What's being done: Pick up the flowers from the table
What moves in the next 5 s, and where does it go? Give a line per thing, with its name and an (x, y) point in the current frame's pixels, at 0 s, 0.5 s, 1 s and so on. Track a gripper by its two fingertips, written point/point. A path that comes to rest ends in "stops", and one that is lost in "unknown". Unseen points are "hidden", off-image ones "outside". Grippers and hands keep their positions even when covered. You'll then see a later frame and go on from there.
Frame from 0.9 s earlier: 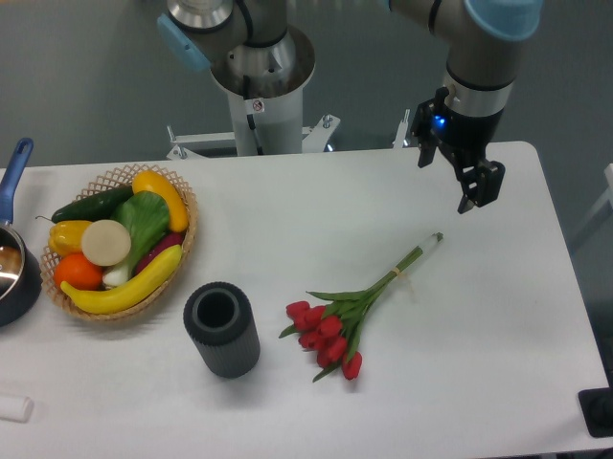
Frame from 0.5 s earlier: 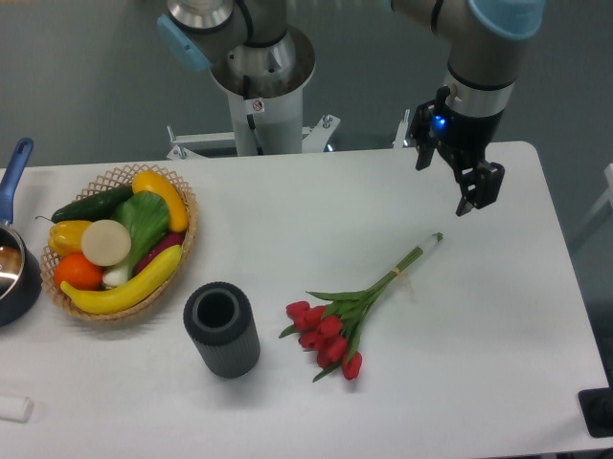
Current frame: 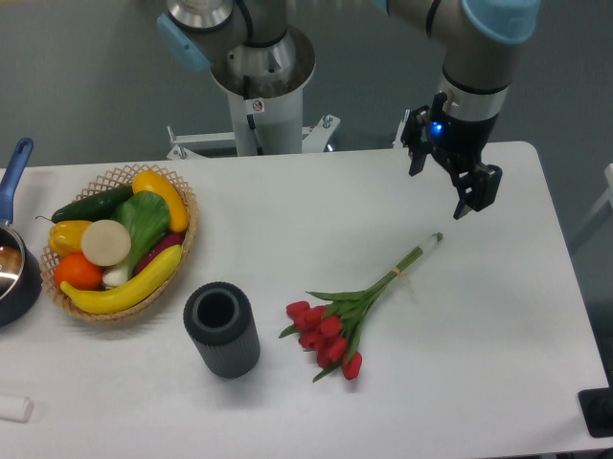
bouquet of red tulips: (351, 312) (351, 312) (351, 312) (351, 312) (351, 312) (351, 312) (351, 312) (351, 312) (352, 315) (354, 319) (366, 325)
gripper: (457, 213)/(416, 174) (447, 223)/(403, 185) (416, 257)/(373, 219) (405, 278)/(363, 243) (388, 287)/(348, 254) (396, 306)/(357, 273) (392, 308)/(354, 276) (386, 307)/(359, 285) (379, 305)/(366, 295) (377, 304)/(368, 297) (401, 303)/(390, 295)

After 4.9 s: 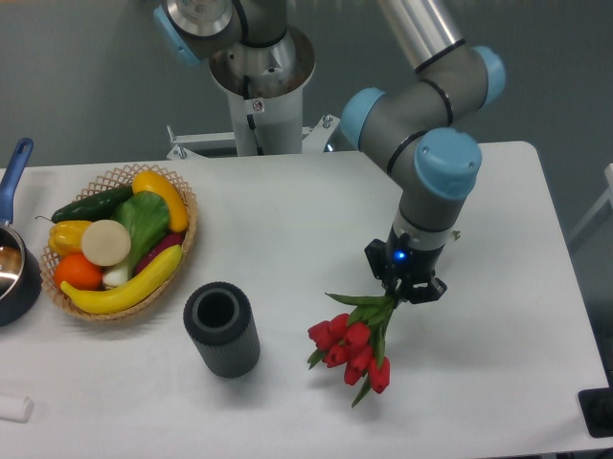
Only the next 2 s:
bouquet of red tulips: (367, 324) (362, 330) (350, 318) (355, 314) (358, 312)
gripper: (400, 301)/(390, 294) (395, 302)/(382, 295) (376, 294)/(362, 286) (384, 291)/(370, 283) (389, 290)/(375, 282)

